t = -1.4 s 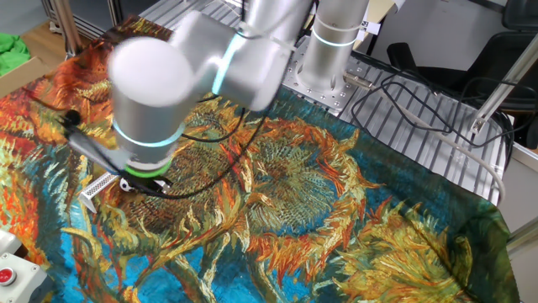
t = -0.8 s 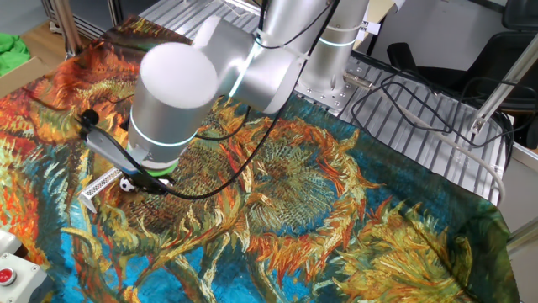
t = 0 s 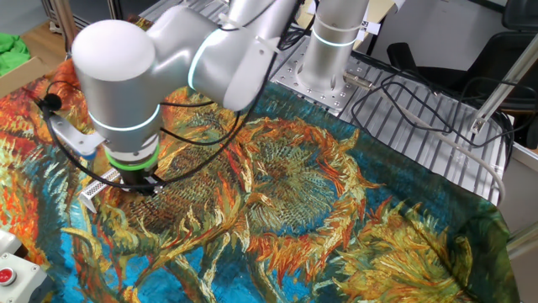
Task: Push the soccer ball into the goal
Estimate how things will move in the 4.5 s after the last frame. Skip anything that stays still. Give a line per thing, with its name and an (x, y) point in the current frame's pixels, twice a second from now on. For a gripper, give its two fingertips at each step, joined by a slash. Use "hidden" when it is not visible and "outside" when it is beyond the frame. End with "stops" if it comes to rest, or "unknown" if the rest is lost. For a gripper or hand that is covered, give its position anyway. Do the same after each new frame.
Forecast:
small black and white soccer ball: (127, 183) (127, 183) hidden hidden (116, 177) (113, 173) hidden hidden (115, 174) (115, 174)
small white toy goal: (103, 187) (103, 187) (98, 184) (95, 182) stops
gripper: (141, 192)/(141, 192) (142, 192)/(142, 192) (133, 187)/(133, 187) (127, 186)/(127, 186) (126, 183)/(126, 183) (119, 180)/(119, 180) (121, 181)/(121, 181) (127, 187)/(127, 187) (140, 190)/(140, 190) (155, 186)/(155, 186)

